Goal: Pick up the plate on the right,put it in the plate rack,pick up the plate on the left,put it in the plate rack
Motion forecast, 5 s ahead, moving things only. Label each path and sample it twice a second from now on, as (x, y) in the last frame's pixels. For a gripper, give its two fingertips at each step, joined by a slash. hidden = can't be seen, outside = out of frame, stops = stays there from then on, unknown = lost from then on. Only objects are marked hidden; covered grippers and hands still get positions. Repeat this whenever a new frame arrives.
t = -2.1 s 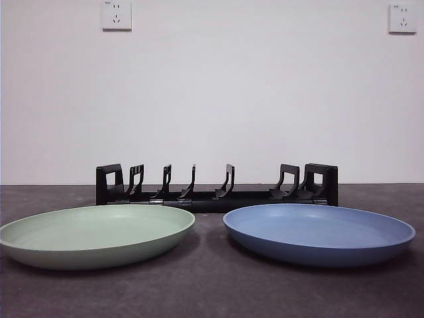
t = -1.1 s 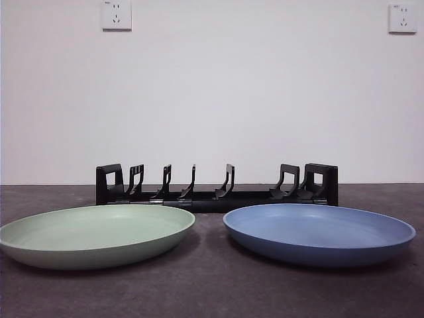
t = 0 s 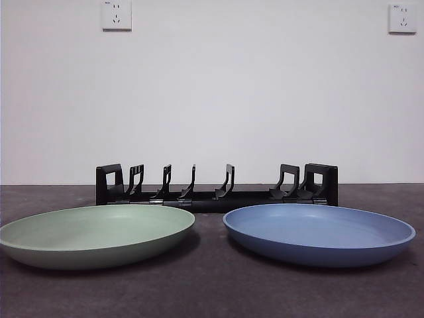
blue plate: (319, 235) (319, 235) (319, 235) (319, 235) (305, 186) (285, 112) (234, 73) (212, 55) (208, 49) (190, 34) (159, 46)
left gripper: outside outside outside (66, 11)/(68, 4) (93, 18)/(98, 6) (135, 30)/(145, 9) (165, 71)/(178, 24) (168, 70)/(169, 41) (181, 55)/(177, 32) (205, 21)/(201, 9) outside
right gripper: outside outside (365, 161)/(423, 173) (364, 216)/(413, 227) (359, 177)/(388, 185) (345, 99)/(359, 103) (305, 64)/(316, 72) (291, 51)/(290, 71) (288, 45)/(282, 68) outside outside

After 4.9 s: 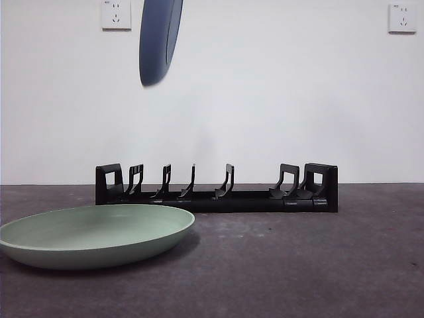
blue plate: (162, 20) (155, 92) (154, 130) (154, 153) stops
green plate: (97, 237) (97, 237) (97, 237) (97, 237) (97, 237) (97, 237) (97, 237) (97, 237) (91, 237) (93, 242) (178, 89)
left gripper: outside (169, 60)/(167, 56) (172, 104)/(169, 100) (176, 131)/(169, 129) (154, 89)/(153, 86) (114, 23)/(132, 15) outside outside outside outside outside
right gripper: outside outside outside outside outside outside (168, 189)/(209, 206) (170, 214)/(213, 226) (170, 227)/(192, 233) (181, 224)/(189, 223) (258, 79)/(268, 84)

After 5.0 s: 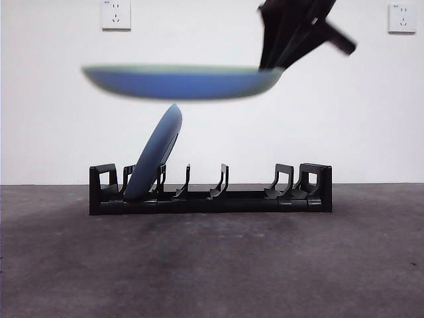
green plate: (182, 81) (220, 37) (214, 46) (216, 42) (237, 43) (237, 17) (229, 62) (220, 114) (216, 142) (217, 151) (217, 155)
left gripper: outside (146, 68)/(165, 28) (151, 59)/(156, 38) (154, 52)/(159, 32) (222, 17)/(221, 7) outside (248, 65)/(245, 61) (242, 98)/(239, 93) (238, 129)/(236, 124) (238, 141)/(236, 136) (236, 149)/(232, 144)
right gripper: (262, 72)/(272, 77) (293, 30)/(301, 38) (293, 29)/(303, 41) (293, 28)/(304, 43) outside outside outside outside outside outside outside

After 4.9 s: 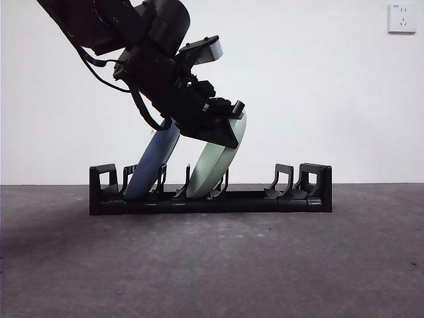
left gripper: (237, 147)/(235, 142) (236, 153)/(227, 149) (234, 155)/(220, 152) (225, 123)/(211, 123) outside outside outside outside outside outside outside

